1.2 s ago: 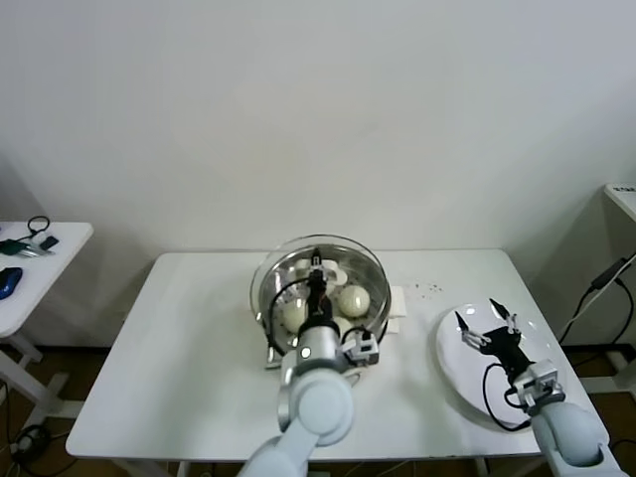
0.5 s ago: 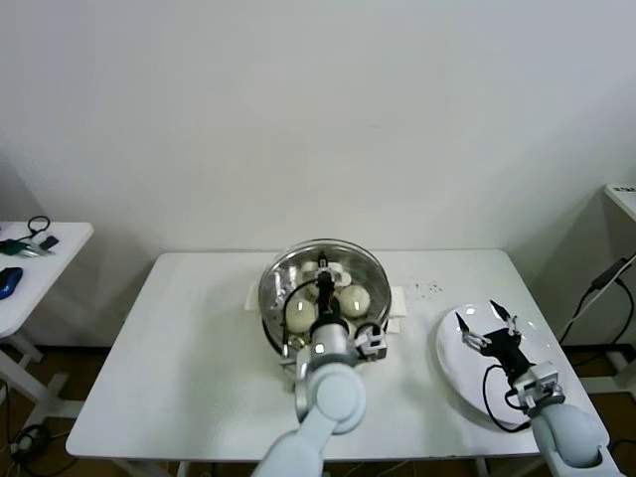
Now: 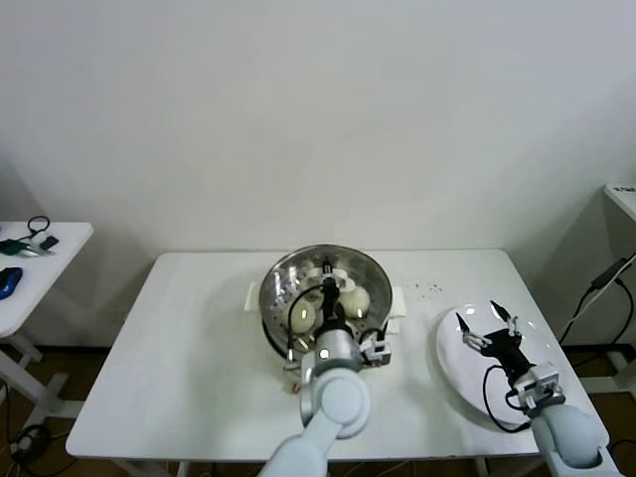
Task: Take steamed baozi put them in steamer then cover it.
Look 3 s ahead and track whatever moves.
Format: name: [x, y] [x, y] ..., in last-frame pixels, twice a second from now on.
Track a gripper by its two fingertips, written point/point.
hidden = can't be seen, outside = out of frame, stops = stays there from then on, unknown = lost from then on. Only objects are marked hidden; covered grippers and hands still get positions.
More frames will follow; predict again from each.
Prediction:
robot's left gripper: [324, 257]/[324, 260] [325, 258]/[325, 261] [324, 261]/[324, 264] [323, 251]/[325, 269] [304, 253]/[312, 283] [231, 256]/[256, 284] [154, 297]/[198, 308]

